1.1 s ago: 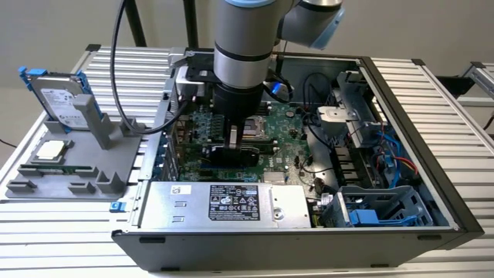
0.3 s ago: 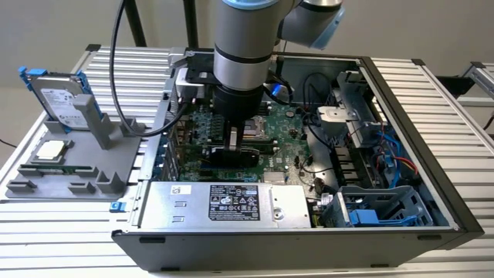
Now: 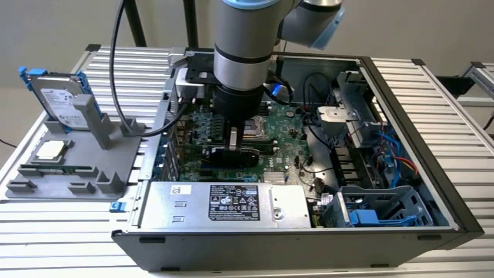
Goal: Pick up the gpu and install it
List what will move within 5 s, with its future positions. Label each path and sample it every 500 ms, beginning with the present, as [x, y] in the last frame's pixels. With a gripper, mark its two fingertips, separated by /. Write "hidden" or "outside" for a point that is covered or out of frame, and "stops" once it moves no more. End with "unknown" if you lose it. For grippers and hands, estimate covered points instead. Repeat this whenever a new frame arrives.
robot gripper: [232, 158]/[232, 154] [232, 157]/[232, 153] [231, 157]/[231, 153] [230, 158]/[230, 155] [230, 160]/[230, 156] [230, 161]/[230, 157] [230, 163]/[230, 157] [229, 165]/[231, 154] [229, 164]/[231, 142] [228, 157]/[232, 132] [228, 149]/[231, 126]

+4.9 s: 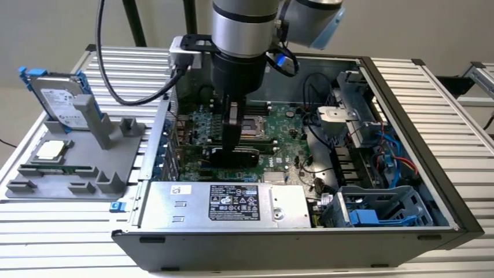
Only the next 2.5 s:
robot gripper: [228, 150]/[232, 125] [229, 144]/[231, 128] [229, 140]/[231, 131] stops

